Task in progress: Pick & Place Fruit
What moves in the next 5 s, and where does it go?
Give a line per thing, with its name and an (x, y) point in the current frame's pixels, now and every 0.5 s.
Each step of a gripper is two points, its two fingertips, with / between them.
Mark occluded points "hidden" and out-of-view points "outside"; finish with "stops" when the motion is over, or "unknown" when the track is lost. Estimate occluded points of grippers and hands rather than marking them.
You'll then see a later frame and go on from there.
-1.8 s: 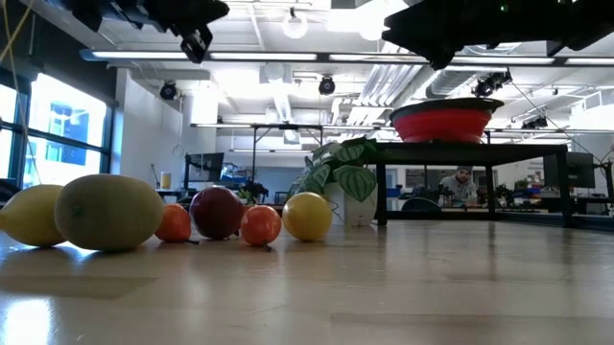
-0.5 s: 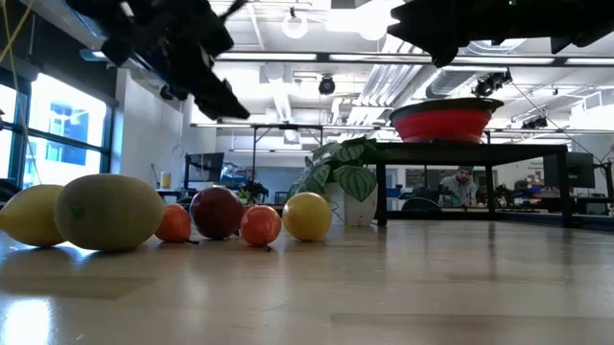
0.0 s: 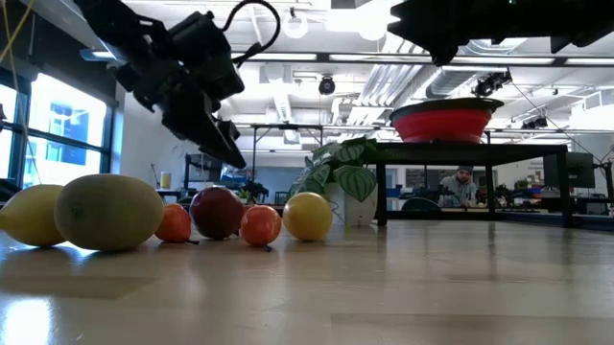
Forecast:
red strawberry: (252, 217) (252, 217) (252, 217) (252, 217) (252, 217) (252, 217) (252, 217) (252, 217) (258, 213) (289, 173) (328, 99)
robot's left gripper: (238, 164)/(225, 153) (238, 191)/(224, 186) (239, 203)/(225, 199) (237, 212)/(221, 209) (235, 224)/(218, 223) (236, 224)/(220, 223) (233, 224)/(225, 224) (231, 224)/(227, 224) (229, 224)/(228, 224) (256, 184)/(256, 184) (318, 98)/(318, 98)
robot's right gripper: (389, 12)/(386, 26) (389, 11)/(386, 25) (389, 11)/(386, 25) (389, 11)/(386, 25) (389, 11)/(386, 25) (389, 11)/(386, 25) (389, 11)/(386, 25) (389, 14)/(386, 28) (389, 18)/(386, 33) outside/(393, 19) outside

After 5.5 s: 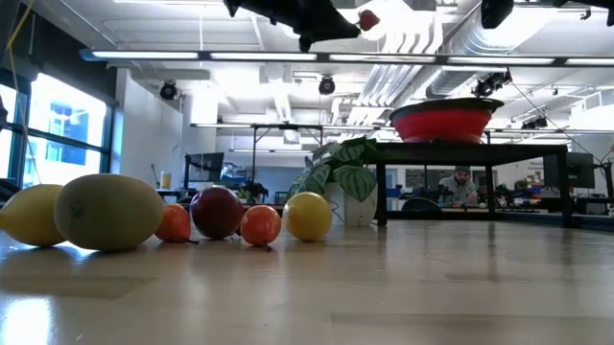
red strawberry: (367, 20) (382, 27) (396, 33) hidden hidden hidden hidden hidden hidden hidden (418, 2)
robot's left gripper: (355, 36)/(355, 36) (369, 56)/(369, 56) (388, 54)/(388, 54) (397, 8)/(397, 8) outside outside outside outside outside outside (406, 2)/outside

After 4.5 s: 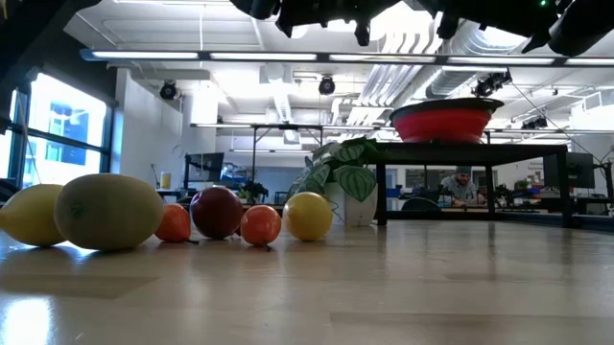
red strawberry: hidden (418, 2) hidden (420, 32) (425, 68) hidden hidden hidden hidden hidden hidden
robot's left gripper: outside (406, 2)/outside (393, 13)/outside (388, 14)/outside (386, 4)/outside (386, 3)/outside (385, 2)/outside (382, 5)/outside (367, 42)/(367, 42) (378, 56)/(378, 56) (314, 50)/(314, 50)
robot's right gripper: outside outside outside (421, 38)/(421, 38) (431, 84)/(431, 84) (438, 119)/(439, 119) (434, 115)/(446, 115) (427, 69)/(428, 70) (423, 63)/(423, 63) (422, 44)/(422, 44) (429, 17)/(429, 17)

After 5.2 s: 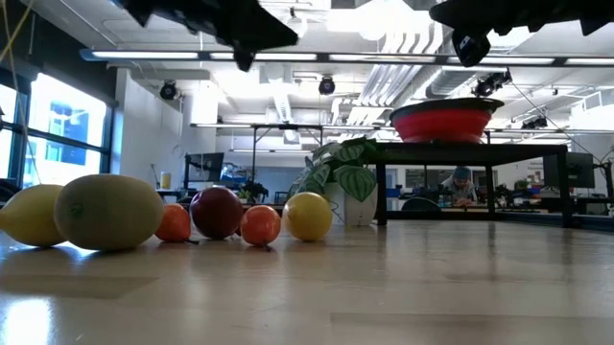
robot's left gripper: (295, 41)/(295, 41) (282, 19)/(282, 19) (271, 27)/(271, 27) (275, 37)/(271, 22) (272, 35)/outside (259, 54)/(246, 7) (239, 83)/(231, 38) (233, 111)/(228, 70) (229, 138)/(224, 104) (213, 188)/(210, 168) (208, 217)/(206, 206)
robot's right gripper: (429, 12)/(429, 12) (423, 25)/(423, 25) (423, 25)/(423, 25) (419, 34)/(419, 34) (415, 40)/(415, 40) stops

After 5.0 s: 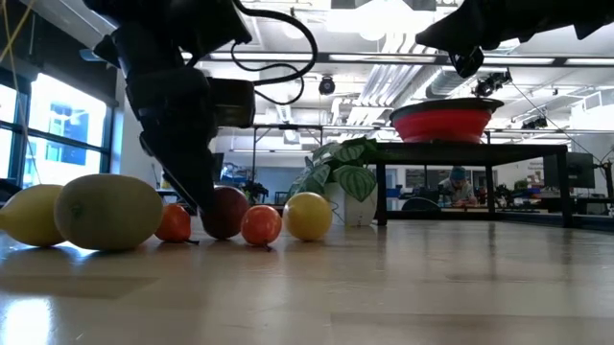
dark red apple: (224, 213) (225, 213) (226, 213) (226, 213) (226, 213) (226, 213) (225, 213) (225, 213) (245, 172) (279, 100) (312, 27)
robot's left gripper: (208, 217)/(206, 206) (218, 226)/(218, 219) (223, 225)/(225, 220) (222, 225)/(224, 221) (222, 225)/(224, 221) (228, 223)/(231, 217) (228, 223)/(231, 217) (227, 223)/(229, 218) (242, 201)/(247, 190) (282, 116)/(288, 92) (320, 36)/(323, 9)
robot's right gripper: (415, 39)/(415, 39) (416, 41)/(416, 41) (416, 42)/(416, 42) (416, 42)/(416, 42) (416, 42)/(416, 42) (416, 43)/(416, 43) (416, 43)/(416, 43) (417, 46)/(417, 46) (417, 46)/(417, 46) (417, 45)/(417, 45) (412, 19)/(412, 19)

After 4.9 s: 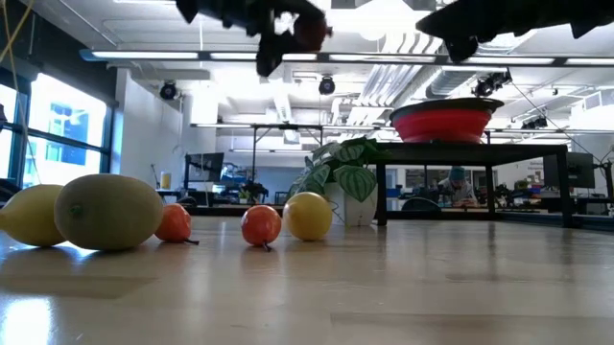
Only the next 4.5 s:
dark red apple: (311, 32) (317, 8) (317, 8) (317, 8) (317, 8) (318, 8) (321, 6) (325, 5) stops
robot's left gripper: (316, 49)/(319, 22) (323, 25)/outside (323, 25)/outside (323, 25)/outside (323, 25)/outside (323, 24)/outside (333, 20)/outside (334, 22)/outside stops
robot's right gripper: (414, 27)/(414, 27) outside outside outside outside outside outside outside outside outside

